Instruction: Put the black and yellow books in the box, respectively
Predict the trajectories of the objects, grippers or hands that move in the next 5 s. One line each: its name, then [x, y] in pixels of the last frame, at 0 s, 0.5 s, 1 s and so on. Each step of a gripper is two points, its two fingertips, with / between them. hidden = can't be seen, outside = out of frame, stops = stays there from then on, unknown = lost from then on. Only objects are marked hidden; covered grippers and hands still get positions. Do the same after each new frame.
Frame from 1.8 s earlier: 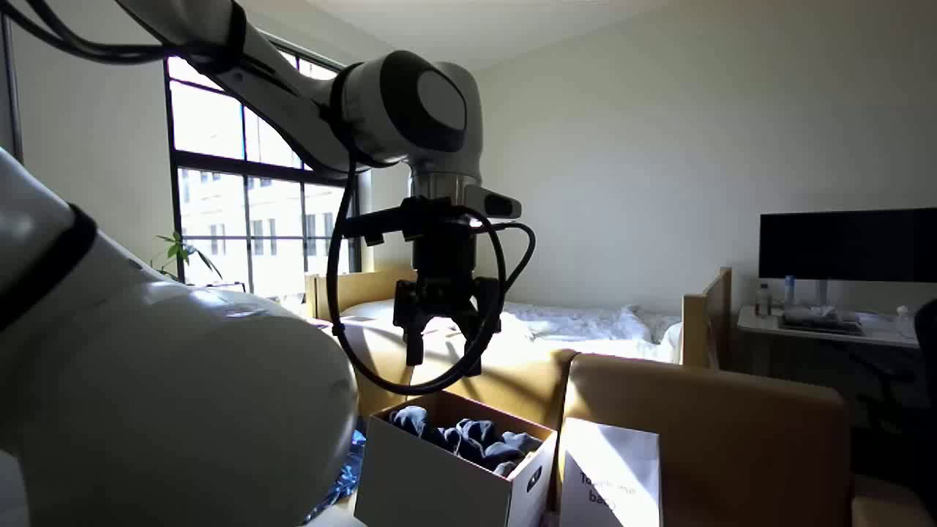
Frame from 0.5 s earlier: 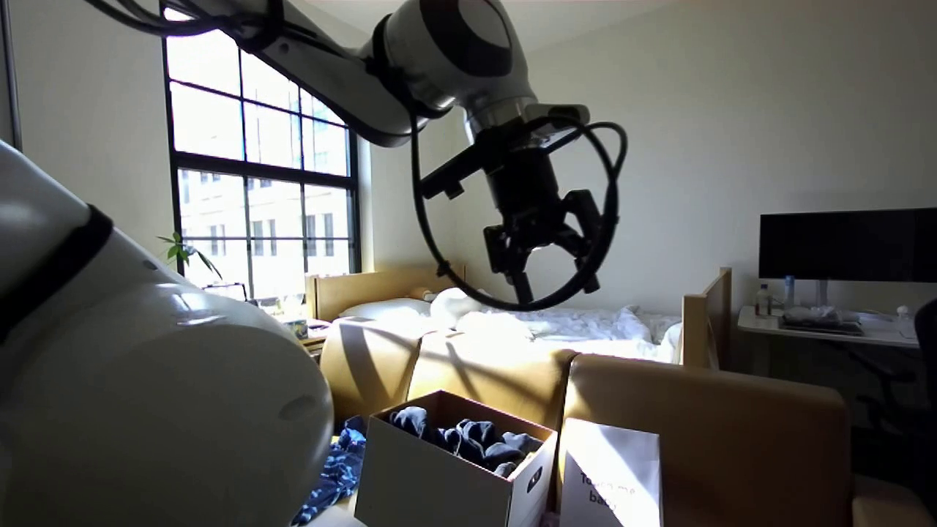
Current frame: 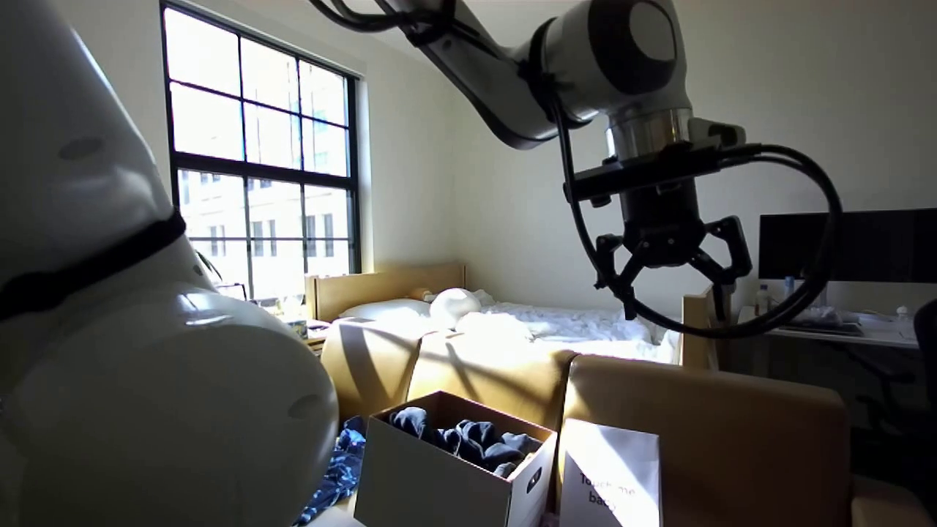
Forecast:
gripper: [720, 316]/[636, 317] [702, 396]/[631, 399] [698, 406]/[628, 408] [655, 398]/[603, 399] [677, 489]/[625, 491] [662, 502]/[616, 509] outside outside outside outside outside

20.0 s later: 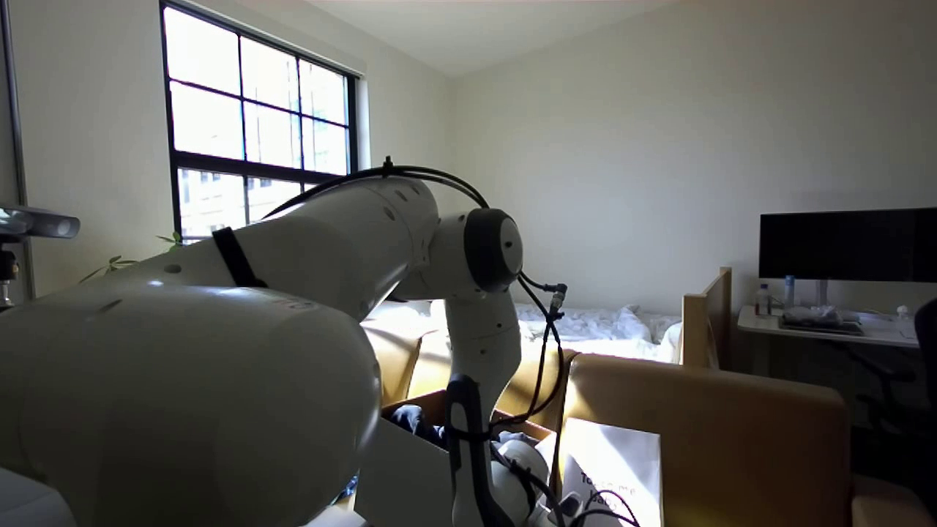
black spiral notebook: hidden [685, 512] [575, 395] [490, 364] [488, 396] [472, 421] [458, 436] [461, 439] stops
gripper: outside outside [520, 394]/[521, 400] [443, 371]/[443, 376] [475, 401]/[475, 406] [460, 426]/[459, 429] [429, 439]/[427, 442] [426, 434]/[418, 442] [434, 403]/[414, 425] [508, 385]/[489, 425] [633, 406]/[610, 450]

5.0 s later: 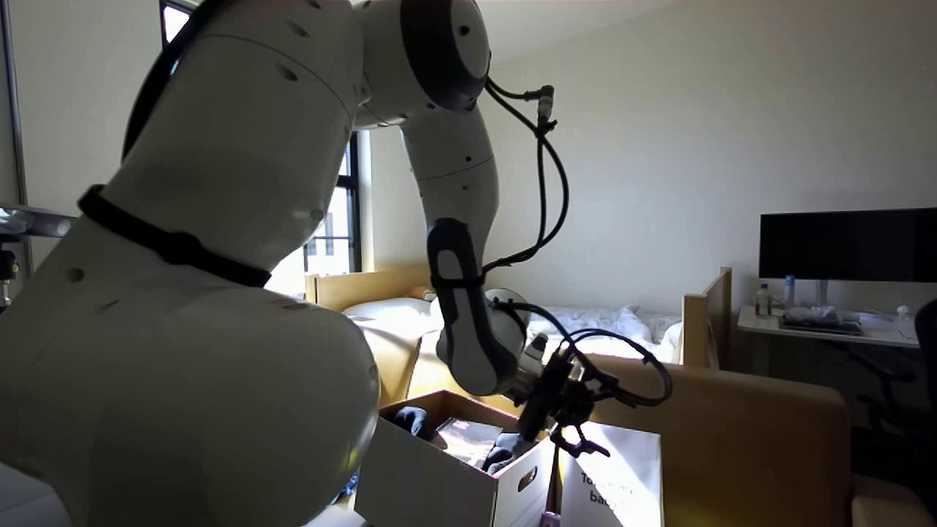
gripper: [633, 406]/[610, 450] [698, 400]/[683, 445] [652, 460]/[626, 496] [632, 467]/[601, 499] outside outside outside outside [630, 504]/[593, 462] [639, 439]/[598, 413] [617, 467]/[581, 455]

